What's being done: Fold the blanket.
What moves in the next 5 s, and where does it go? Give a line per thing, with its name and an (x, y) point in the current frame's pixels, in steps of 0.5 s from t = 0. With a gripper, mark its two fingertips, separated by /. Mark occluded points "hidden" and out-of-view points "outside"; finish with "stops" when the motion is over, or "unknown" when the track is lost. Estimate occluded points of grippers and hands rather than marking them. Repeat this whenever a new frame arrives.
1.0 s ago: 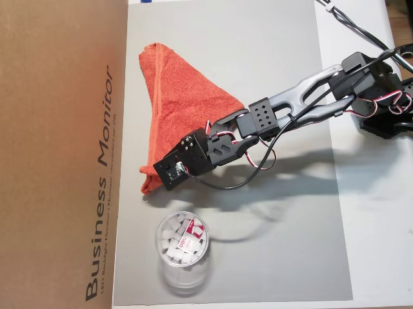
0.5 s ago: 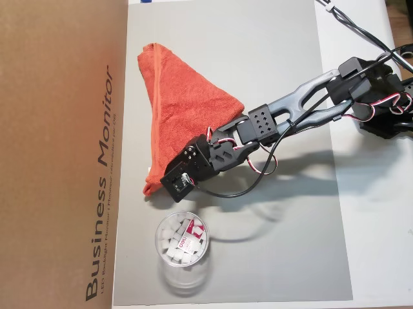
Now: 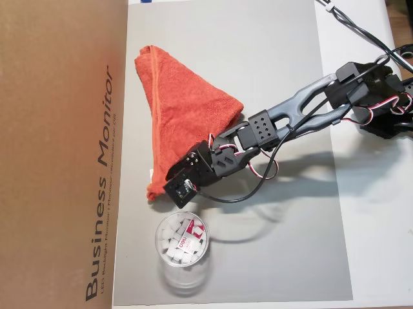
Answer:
gripper: (168, 186)/(166, 183) (170, 192)/(160, 178) (175, 206)/(166, 190) (177, 212)/(173, 202) (182, 214)/(179, 204) (191, 212)/(188, 206) (183, 169)/(183, 168) (183, 114)/(183, 114) (194, 54)/(194, 54) (224, 41)/(224, 41) (247, 50)/(247, 50)

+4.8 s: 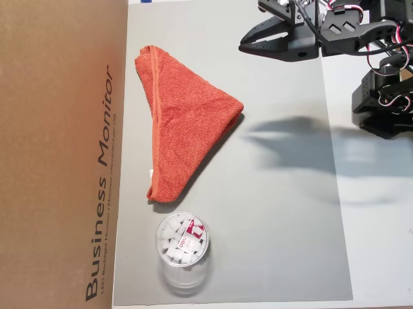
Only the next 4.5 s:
gripper: (238, 46)/(238, 46) (259, 57)/(259, 57) (267, 66)/(267, 66) (273, 73)/(273, 73) (273, 84)/(273, 84) (272, 90)/(272, 90) (279, 100)/(279, 100) (292, 109)/(292, 109) (305, 113)/(305, 113) (305, 113)/(305, 113)

